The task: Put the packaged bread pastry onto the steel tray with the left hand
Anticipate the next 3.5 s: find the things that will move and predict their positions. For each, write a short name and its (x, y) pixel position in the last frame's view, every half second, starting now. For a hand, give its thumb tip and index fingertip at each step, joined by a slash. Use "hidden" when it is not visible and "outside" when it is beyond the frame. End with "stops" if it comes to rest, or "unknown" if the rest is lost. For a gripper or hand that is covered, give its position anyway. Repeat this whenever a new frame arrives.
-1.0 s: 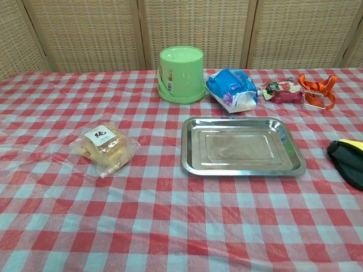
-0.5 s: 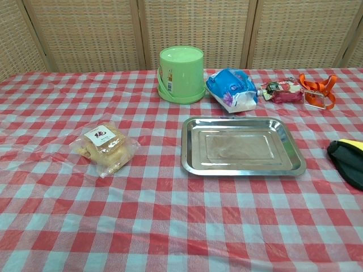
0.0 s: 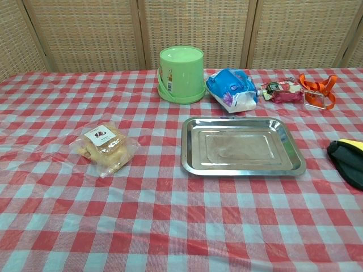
packaged bread pastry: (105, 148) (105, 148) (105, 148) (105, 149) (128, 137) (181, 113) (232, 123) (240, 140)
five-fingered robot hand: outside (34, 140)/(73, 74) (84, 151)/(129, 105) (90, 154)/(122, 125) (115, 142)/(140, 119) (171, 120)/(189, 92) (225, 128)/(240, 100) (237, 135)/(258, 96)

